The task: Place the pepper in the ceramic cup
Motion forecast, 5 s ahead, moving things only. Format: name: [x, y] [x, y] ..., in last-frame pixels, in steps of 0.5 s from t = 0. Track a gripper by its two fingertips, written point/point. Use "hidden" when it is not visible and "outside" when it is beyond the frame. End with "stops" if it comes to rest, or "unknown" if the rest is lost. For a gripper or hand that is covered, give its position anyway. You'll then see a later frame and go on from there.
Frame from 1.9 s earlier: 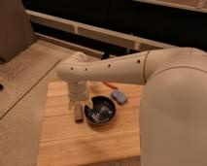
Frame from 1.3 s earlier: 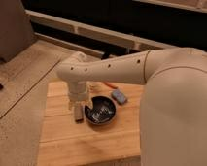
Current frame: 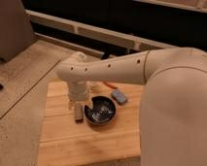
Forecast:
robot's right gripper: [72, 110]/[93, 107] [79, 102]/[97, 98] [89, 86]/[105, 81] [101, 79]/[116, 75] [104, 78]/[119, 74] [106, 76]/[120, 70] [107, 74]/[120, 69] [109, 78]/[121, 71] [110, 80]/[122, 73] [109, 81]/[121, 75] [107, 82]/[118, 76]

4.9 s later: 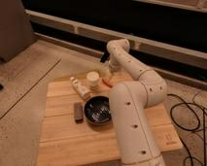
red pepper: [109, 84] [109, 84] [109, 84] [109, 84] [109, 84] [108, 84] [108, 81] [110, 73] [105, 65] [93, 64] [83, 65]
robot's right gripper: [107, 82]/[118, 76] [107, 81]/[117, 74] [103, 87]/[113, 79] [104, 88]/[113, 80] [105, 89]/[115, 81] [106, 87]/[111, 83] [108, 84]/[109, 83] [109, 73]/[110, 73] [103, 67]/[103, 66] [92, 66]/[92, 65] [83, 68]/[83, 67]

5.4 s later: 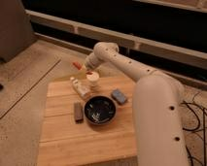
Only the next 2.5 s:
red pepper: [82, 68] [83, 69] [84, 70] [85, 71] [86, 71] [89, 74]
robot's right gripper: [81, 71]/[82, 70] [83, 71]/[83, 70] [84, 72]/[85, 71] [84, 75]/[85, 72] [84, 78]/[89, 69] [84, 78]/[90, 68]

